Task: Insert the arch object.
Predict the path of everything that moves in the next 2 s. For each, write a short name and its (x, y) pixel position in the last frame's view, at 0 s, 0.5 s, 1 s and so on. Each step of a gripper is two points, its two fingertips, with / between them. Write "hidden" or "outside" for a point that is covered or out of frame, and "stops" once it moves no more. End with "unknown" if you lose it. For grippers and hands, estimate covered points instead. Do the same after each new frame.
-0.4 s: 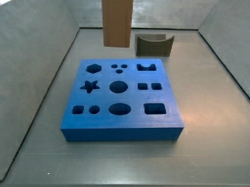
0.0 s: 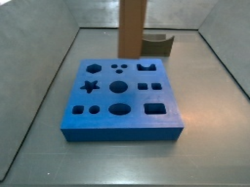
brown arch block: (132, 28) (146, 30) (151, 35) (152, 38) (153, 41)
robot gripper: outside (134, 16)/(161, 18) (140, 22)/(166, 23) (141, 25)/(167, 26) (142, 32)/(168, 32)

